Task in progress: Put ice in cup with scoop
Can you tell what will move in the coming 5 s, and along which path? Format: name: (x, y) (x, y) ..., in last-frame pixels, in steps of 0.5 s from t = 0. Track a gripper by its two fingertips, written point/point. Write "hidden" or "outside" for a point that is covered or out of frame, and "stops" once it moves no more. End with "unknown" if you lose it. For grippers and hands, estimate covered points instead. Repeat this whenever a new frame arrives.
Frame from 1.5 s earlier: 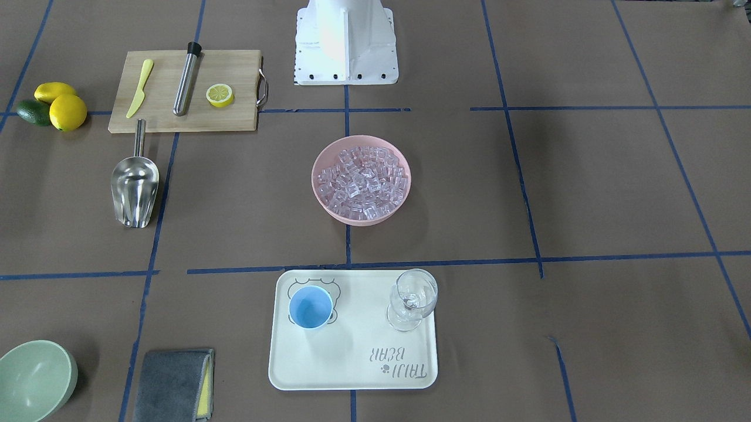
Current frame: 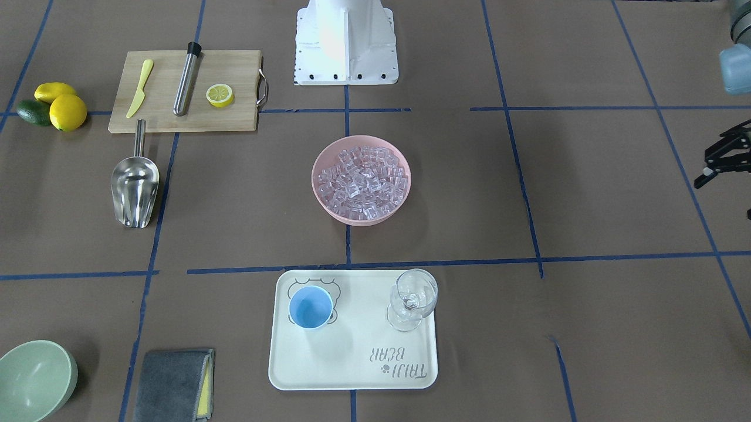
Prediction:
robot's left gripper: (740, 218)/(690, 189) (633, 216)/(598, 178) (530, 206)/(513, 166) (449, 203)/(443, 167) (416, 208)/(412, 173) (404, 210)/(400, 176) stops
robot's right gripper: outside outside outside outside outside (37, 150)/outside (95, 140)/(50, 143) (136, 134)/(94, 136) (150, 132)/(115, 133) (154, 134)/(124, 135) (154, 133)/(130, 134)

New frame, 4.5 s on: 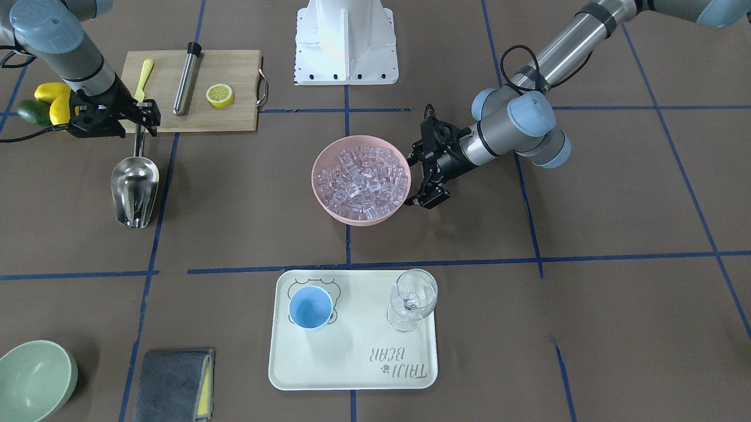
metal scoop: (135, 183) (134, 183) (134, 183) (150, 180) (180, 175) (221, 161) (264, 146) (290, 131) (290, 118) (301, 122) (314, 130)
robot's right gripper: (154, 134)/(125, 135) (154, 133)/(131, 134) (148, 133)/(138, 134) (147, 133)/(137, 134) (161, 132)/(152, 136) (202, 113)/(193, 118) (235, 83)/(226, 87) (249, 84)/(241, 89) (237, 72)/(230, 79) (248, 73)/(242, 80) (263, 83)/(257, 90)

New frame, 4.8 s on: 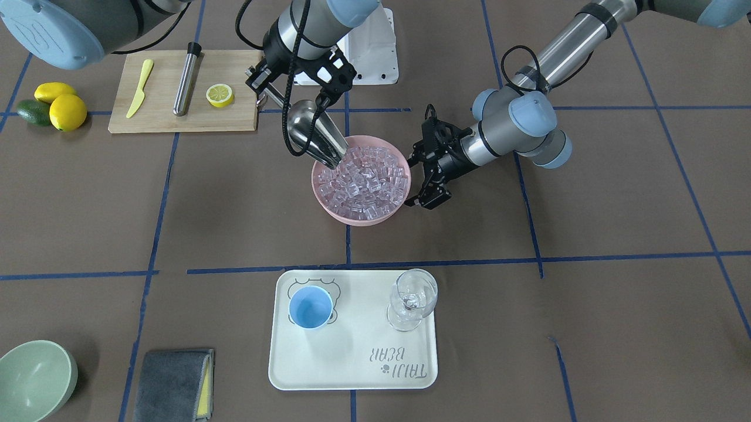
metal scoop: (311, 128) (318, 135) (324, 141) (330, 146) (336, 153) (342, 162) (342, 167) (343, 171) (344, 171) (345, 171) (342, 164)
clear ice cube: (386, 206) (386, 206) (386, 206) (386, 206) (387, 206) (388, 206) (389, 206) (392, 207) (403, 227) (414, 247) (415, 249)
small cluster of ice cubes: (357, 179) (357, 179) (357, 180) (358, 180) (360, 182) (363, 185) (366, 187) (369, 189) (371, 189) (373, 190) (369, 183)
robot's right gripper: (259, 79)/(253, 86) (271, 85)/(265, 92) (282, 89)/(276, 96) (285, 93)/(279, 100) (294, 107)/(288, 113) (300, 124)/(294, 131) (300, 135)/(295, 142) (295, 137)/(289, 144) (297, 144)/(292, 151) (294, 141)/(289, 148) (296, 135)/(290, 142)

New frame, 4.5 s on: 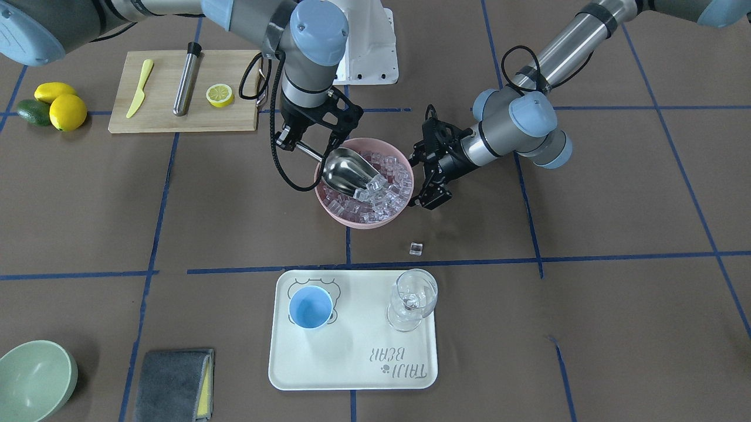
metal scoop: (345, 171) (342, 164) (339, 156) (325, 168) (301, 199) (279, 230) (290, 261) (286, 252) (280, 240) (275, 234) (269, 236)
clear ice cube: (383, 197) (379, 191) (375, 185) (358, 201) (329, 237) (302, 273) (307, 305) (317, 344) (328, 384) (333, 406) (333, 406)
small cluster of ice cubes: (373, 190) (368, 183) (364, 176) (346, 188) (318, 220) (290, 251) (296, 281) (293, 273) (290, 262) (292, 267) (303, 289)
robot's right gripper: (294, 141)/(289, 148) (296, 134)/(290, 141) (291, 123)/(285, 129) (277, 124)/(269, 130) (247, 133)/(237, 138) (249, 160)/(237, 165) (265, 186)/(253, 190) (257, 180)/(245, 183) (246, 172)/(235, 176) (239, 161)/(228, 167) (229, 162)/(218, 168)

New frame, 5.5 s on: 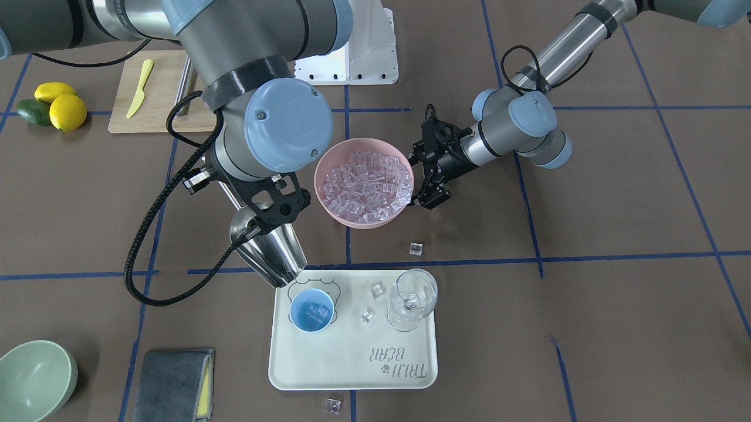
metal scoop: (264, 238) (266, 238) (264, 241) (260, 247) (229, 238) (159, 212) (123, 203) (98, 201) (85, 198) (106, 195) (126, 192)
robot's right gripper: (219, 167)/(208, 173) (221, 166)/(210, 173) (222, 166)/(211, 172) (222, 166)/(210, 173) (203, 167)/(190, 173) (145, 137)/(131, 141) (110, 117)/(97, 119) (94, 126)/(81, 127) (99, 136)/(88, 136) (130, 134)/(121, 134) (147, 140)/(138, 140)

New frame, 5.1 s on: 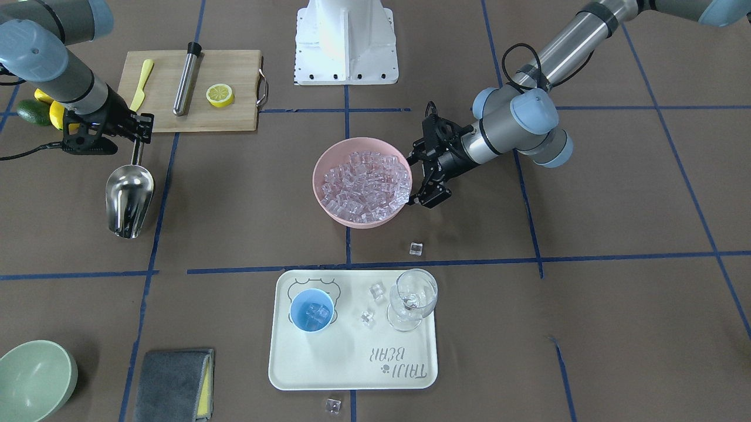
robot's left gripper: (402, 208)/(399, 174) (402, 208)/(399, 174) (402, 208)/(398, 174) (403, 208)/(399, 174) (403, 208)/(400, 174) (404, 208)/(400, 174) (406, 209)/(401, 175) (439, 229)/(429, 194) (538, 270)/(513, 234) (671, 269)/(628, 237) outside
robot's right gripper: (148, 140)/(139, 140) (150, 139)/(141, 139) (153, 140)/(144, 140) (162, 140)/(142, 141) (149, 149)/(108, 150) (86, 166)/(37, 172) outside outside outside outside outside

